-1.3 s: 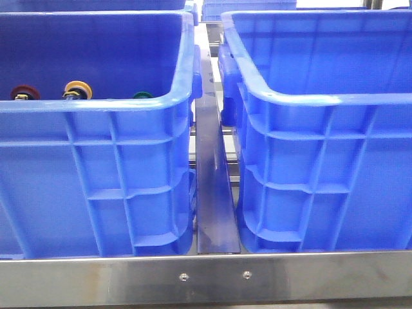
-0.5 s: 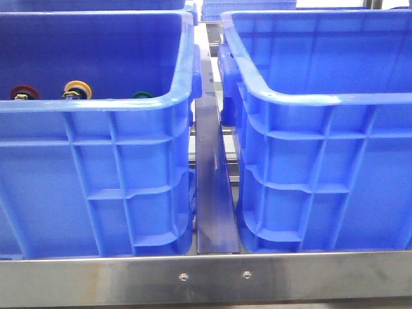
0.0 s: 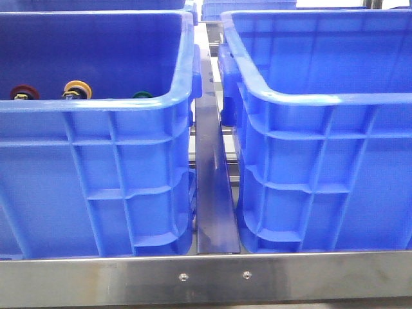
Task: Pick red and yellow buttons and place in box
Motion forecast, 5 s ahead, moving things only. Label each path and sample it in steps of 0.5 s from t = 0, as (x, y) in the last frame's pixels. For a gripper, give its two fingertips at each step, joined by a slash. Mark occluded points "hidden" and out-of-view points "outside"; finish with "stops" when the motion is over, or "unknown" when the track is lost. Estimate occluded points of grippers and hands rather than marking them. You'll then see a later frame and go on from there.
red push button: (23, 102) (23, 102) (23, 102) (23, 102) (23, 102) (17, 95) (4, 18) (91, 9) (186, 10) (191, 11) (192, 12)
left gripper: outside outside outside (0, 98)/(17, 88) (0, 114)/(36, 107) (3, 101)/(28, 97) (0, 16)/(11, 12) (78, 11)/(103, 5) (174, 8)/(205, 8) (179, 7)/(210, 9) (180, 6)/(211, 9)

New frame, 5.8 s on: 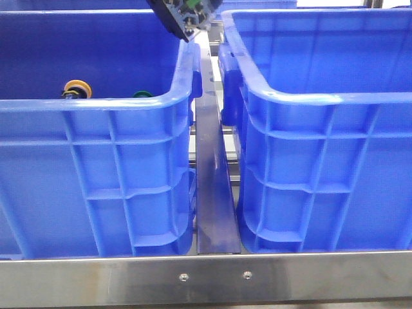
red push button: (192, 12) (193, 11) (195, 11) (227, 5) (290, 16) (323, 49) (330, 85) (332, 95) stops
left gripper: (180, 6)/(211, 9) (179, 7)/(213, 8) (178, 8)/(214, 7) outside outside outside outside outside outside outside (3, 88)/(67, 82)
right gripper: outside outside outside outside outside outside (327, 77)/(348, 76) (321, 71)/(365, 66) outside outside outside

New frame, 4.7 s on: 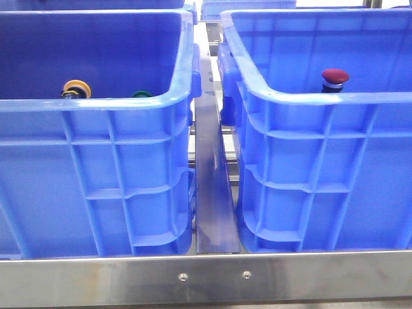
yellow push button: (75, 98) (75, 98) (75, 98) (78, 92) (89, 61) (101, 30) (161, 22) (188, 21) (188, 20) (188, 19) (257, 19)
left gripper: outside (3, 88)/(67, 82) (34, 98)/(80, 94) (62, 98)/(92, 96) (74, 62)/(103, 62) (86, 27)/(114, 27) (151, 17)/(177, 28) (180, 16)/(205, 31) (180, 16)/(206, 30) (180, 14)/(207, 29) (169, 16)/(202, 25)
right gripper: outside outside outside outside outside outside outside outside (246, 21)/(251, 0) (231, 14)/(238, 0) outside

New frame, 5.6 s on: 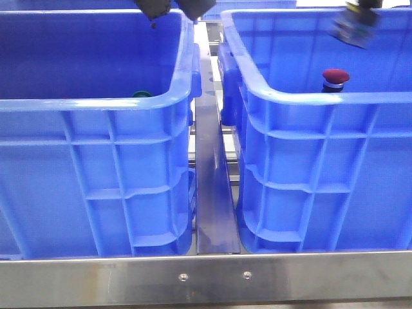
yellow push button: (359, 17) (372, 50) (384, 82) (389, 96) stops
left gripper: (153, 18)/(194, 19) (153, 19)/(194, 19) (153, 19)/(193, 19) (136, 18)/(172, 19) (109, 15)/(136, 19) (44, 37)/(58, 38) (0, 55)/(4, 53) outside outside outside outside

